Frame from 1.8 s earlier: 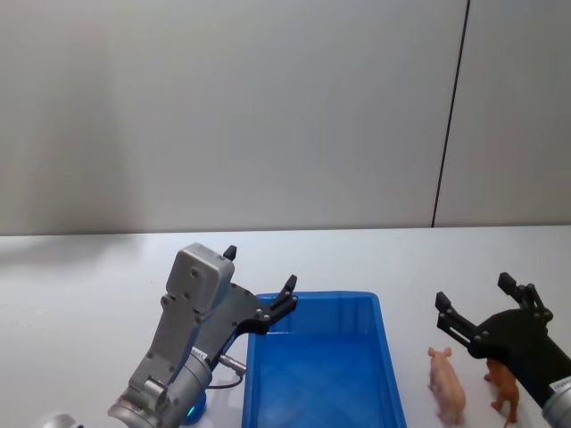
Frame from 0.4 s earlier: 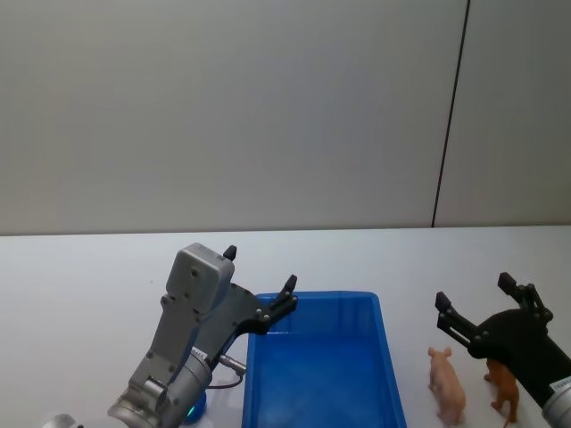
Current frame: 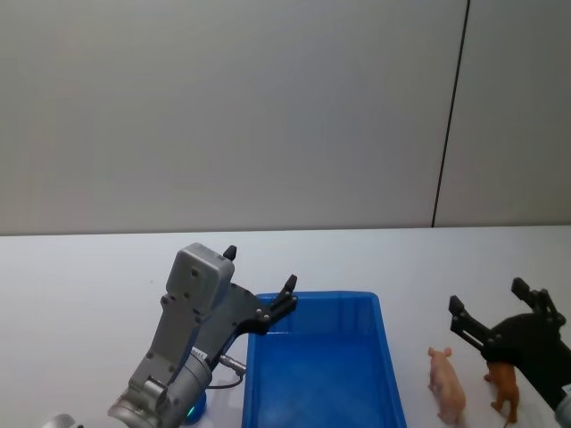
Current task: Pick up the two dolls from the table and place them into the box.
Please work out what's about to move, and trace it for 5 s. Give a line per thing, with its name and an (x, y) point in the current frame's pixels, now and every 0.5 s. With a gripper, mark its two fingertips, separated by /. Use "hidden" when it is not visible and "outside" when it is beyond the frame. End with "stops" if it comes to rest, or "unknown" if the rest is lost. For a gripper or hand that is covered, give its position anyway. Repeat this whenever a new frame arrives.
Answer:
brown toy lion: (502, 375) (502, 375) (502, 375) (502, 375) (501, 372) (496, 364) (462, 334) (427, 305) (376, 358) (344, 403) (344, 402)
robot's right gripper: (453, 302)/(512, 284) (476, 329)/(535, 315) (476, 361)/(534, 350) (474, 383)/(531, 373) (479, 388)/(518, 382) (488, 378)/(505, 375) (474, 341)/(492, 337) (424, 318)/(440, 313) (351, 319)/(371, 309) (322, 322)/(362, 300) (348, 319)/(398, 295)

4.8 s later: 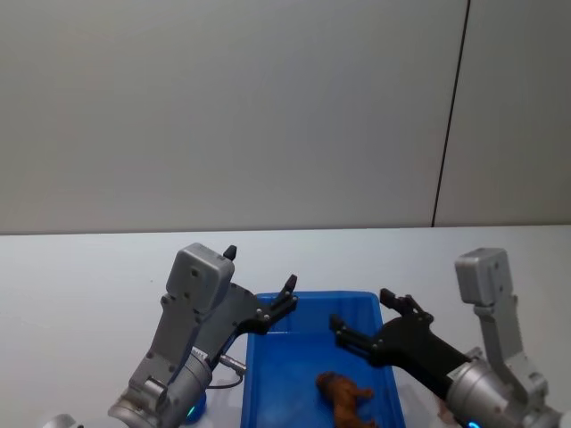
brown toy lion: (344, 402) (344, 402) (344, 402) (344, 402) (344, 402) (344, 402) (344, 402) (344, 402) (327, 405) (315, 407) (315, 407)
pink toy pig: (447, 385) (447, 385) (447, 385) (447, 385) (447, 385) (448, 381) (440, 354) (407, 320) (368, 352) (354, 382) (353, 382)
robot's right gripper: (331, 320)/(379, 296) (380, 321)/(433, 300) (421, 346)/(476, 328) (428, 380)/(483, 363) (424, 395)/(472, 380) (434, 390)/(458, 383) (433, 367)/(454, 360) (400, 331)/(420, 323) (346, 315)/(372, 300) (338, 315)/(387, 293) (382, 310)/(436, 291)

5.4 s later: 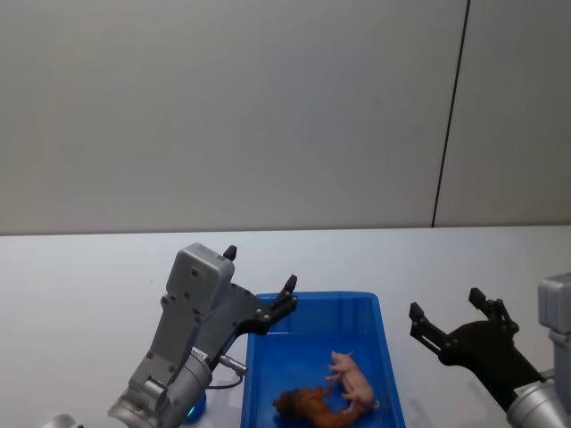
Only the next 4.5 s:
rounded blue toy: (187, 400) (187, 400) (187, 400) (187, 400) (187, 400) (184, 398) (183, 382) (205, 343) (248, 318) (276, 321)
robot's left gripper: (232, 251)/(289, 279) (221, 260)/(278, 288) (197, 292)/(253, 315) (173, 332)/(229, 349) (160, 360)/(214, 374) (164, 378)/(197, 386) (170, 375)/(185, 379) (196, 326)/(206, 330) (253, 292)/(259, 296) (297, 273)/(327, 294)
robot's right gripper: (413, 309)/(469, 293) (428, 309)/(485, 295) (432, 309)/(490, 295) stops

